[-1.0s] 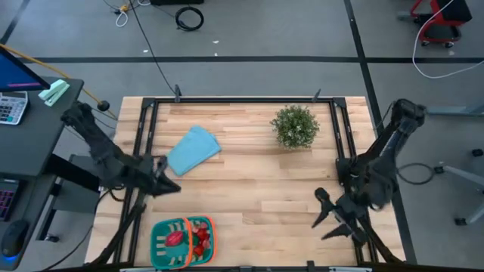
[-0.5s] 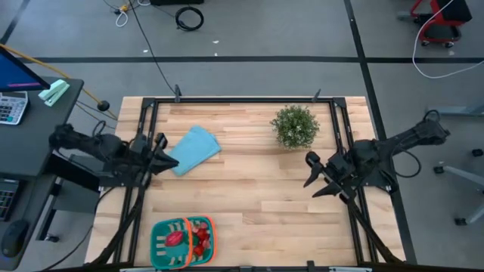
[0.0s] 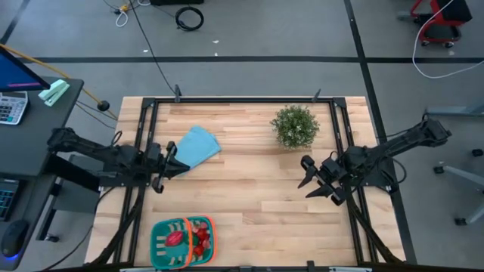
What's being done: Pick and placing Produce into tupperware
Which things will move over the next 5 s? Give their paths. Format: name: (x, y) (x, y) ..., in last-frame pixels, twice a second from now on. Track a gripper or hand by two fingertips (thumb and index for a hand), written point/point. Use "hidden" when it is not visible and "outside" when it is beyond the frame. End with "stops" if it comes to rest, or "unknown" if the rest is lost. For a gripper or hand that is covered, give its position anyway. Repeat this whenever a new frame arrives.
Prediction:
human hand: outside outside outside outside outside outside outside outside (16, 256)/(1, 246) (20, 248)/(5, 235) (24, 241)/(11, 225)
robot's left gripper: (190, 168)/(189, 169) (185, 155)/(185, 156) (181, 152)/(181, 153) (188, 157)/(187, 159) (190, 161)/(190, 162) (193, 167)/(193, 168) stops
robot's right gripper: (307, 197)/(299, 188) (315, 192)/(307, 183) (327, 178)/(318, 169) (312, 169)/(306, 160) (309, 166)/(304, 157) stops

